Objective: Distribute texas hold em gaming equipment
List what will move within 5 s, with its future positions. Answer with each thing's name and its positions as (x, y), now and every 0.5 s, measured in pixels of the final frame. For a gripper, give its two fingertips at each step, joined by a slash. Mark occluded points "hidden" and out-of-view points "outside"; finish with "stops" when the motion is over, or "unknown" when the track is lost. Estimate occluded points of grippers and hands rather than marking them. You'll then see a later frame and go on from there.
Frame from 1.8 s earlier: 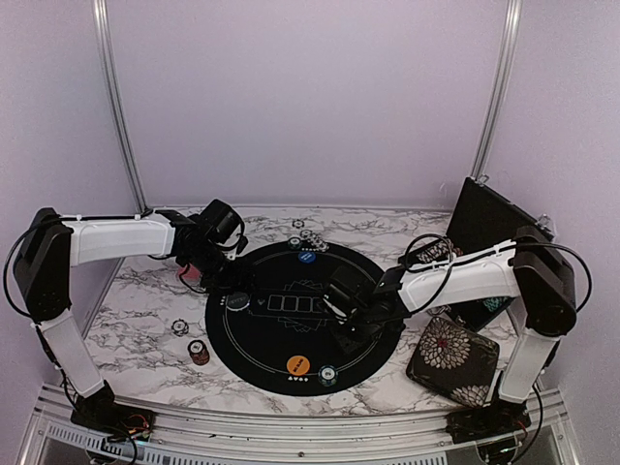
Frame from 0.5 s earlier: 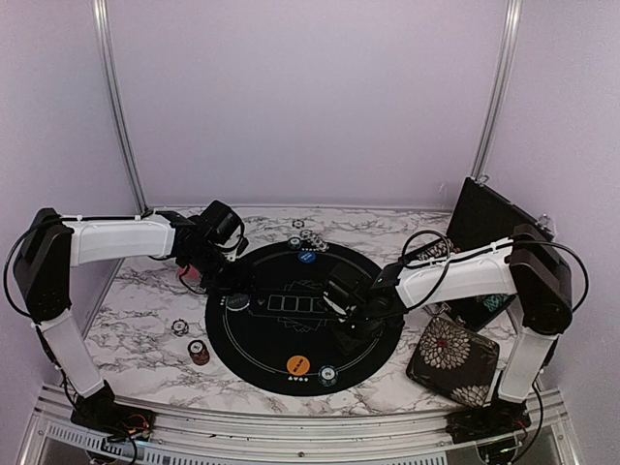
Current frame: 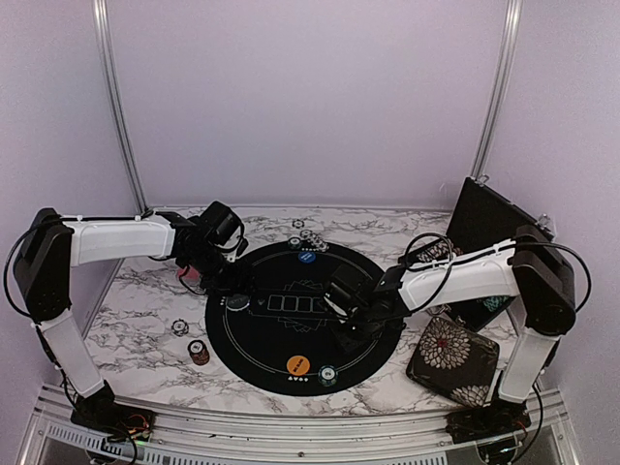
right gripper: (346, 353)/(336, 341) (348, 359)/(337, 346) (350, 365)/(338, 351) (352, 365)/(339, 349) (352, 364)/(340, 347) (351, 362)/(339, 345) (348, 361)/(336, 346) stops

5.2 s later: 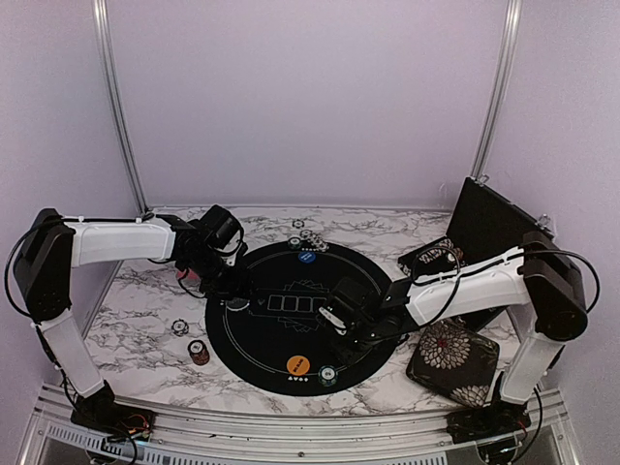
right gripper: (346, 364)/(335, 351) (347, 365)/(336, 351) (349, 366)/(337, 353) (352, 368)/(339, 356) (354, 372)/(342, 359) (356, 375)/(344, 363) (356, 377)/(344, 364) (355, 375)/(342, 363) (352, 373)/(340, 360) (348, 367)/(337, 353) (343, 354)/(331, 340)

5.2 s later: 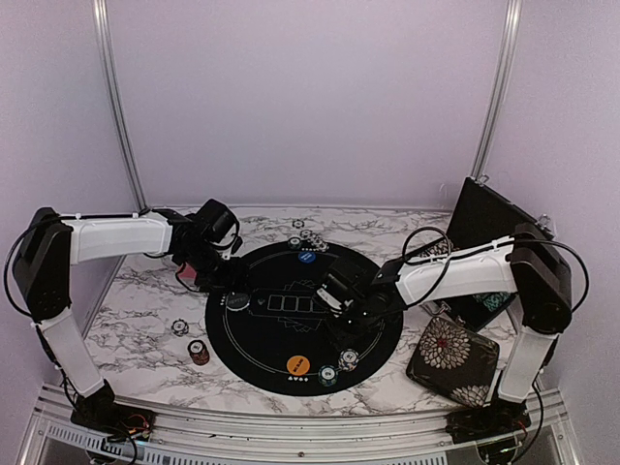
white and blue poker chip stack: (180, 327) (180, 327) (180, 327) (180, 327) (180, 327) (180, 327) (180, 327) (183, 326) (192, 315) (203, 303) (210, 301)
left gripper: (227, 290)/(246, 283) (180, 301)/(207, 296) (169, 315)/(197, 311) (165, 324)/(193, 320) (166, 330)/(191, 326) (168, 331)/(190, 327) (170, 330)/(189, 327) (174, 328)/(193, 325) (183, 317)/(200, 314) (194, 304)/(211, 301) (202, 302)/(219, 300)
right gripper: (341, 349)/(329, 334) (338, 312)/(326, 297) (337, 306)/(325, 291) (337, 304)/(325, 288) (338, 303)/(325, 288) (339, 301)/(326, 286) (340, 299)/(327, 283) (341, 299)/(328, 284) (343, 299)/(331, 284) (346, 298)/(333, 283) (348, 298)/(336, 282)

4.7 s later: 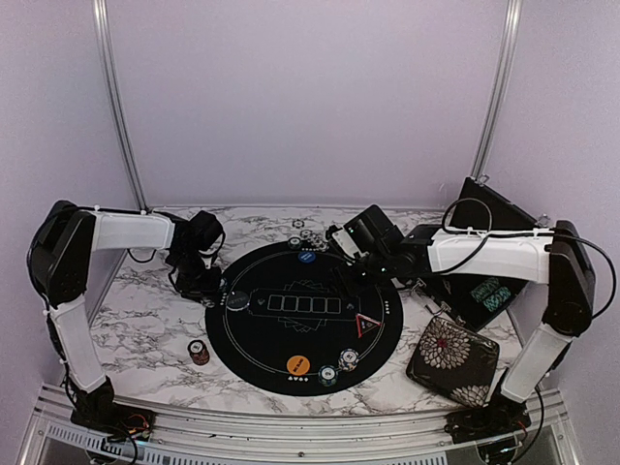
left gripper: (200, 302)/(217, 299) (203, 302)/(221, 300) (202, 303)/(223, 301) (198, 307)/(221, 304) (188, 319)/(214, 319) (182, 340)/(210, 341) (182, 345)/(210, 348) (184, 348)/(209, 350) (186, 349)/(209, 351) stops

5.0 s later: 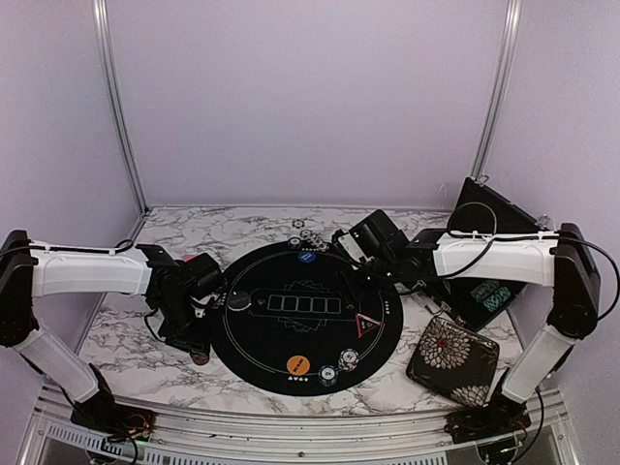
small black and red poker chip stack: (197, 349) (197, 349) (197, 349) (198, 344) (212, 327) (254, 300) (280, 291) (286, 295) (287, 295) hidden hidden
left gripper: (188, 351)/(208, 352) (188, 351)/(208, 352) (188, 351)/(208, 352) (189, 345)/(208, 346) (203, 327)/(221, 328) (245, 300)/(263, 303) (271, 290)/(290, 294) (275, 291)/(297, 295) (258, 259)/(276, 260) (232, 236)/(246, 235) (221, 240)/(236, 238)
right gripper: (354, 301)/(341, 286) (354, 301)/(341, 286) (354, 301)/(341, 286) (354, 301)/(341, 286) (355, 298)/(343, 283) (368, 298)/(358, 282) (373, 298)/(363, 282) (368, 298)/(357, 282) (334, 291)/(324, 276) (296, 297)/(287, 282) (287, 305)/(277, 292)

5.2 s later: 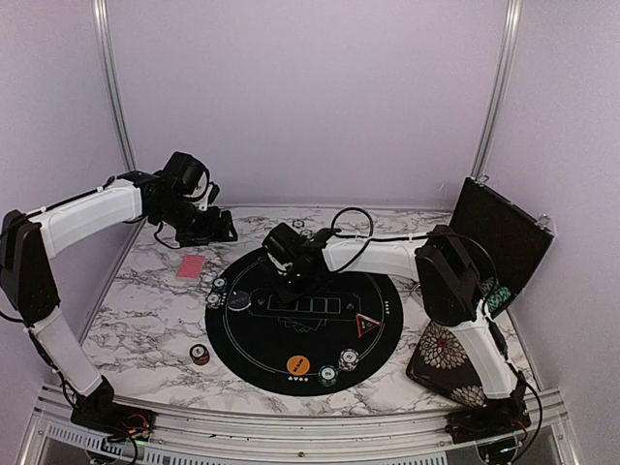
right gripper: (288, 304)/(278, 293) (290, 301)/(282, 291) (299, 297)/(291, 287) (317, 283)/(309, 273) (331, 270)/(323, 260) (336, 267)/(327, 258) (336, 269)/(327, 260) (337, 272)/(327, 262) (336, 276)/(328, 265) (336, 279)/(329, 268) (337, 281)/(329, 270)

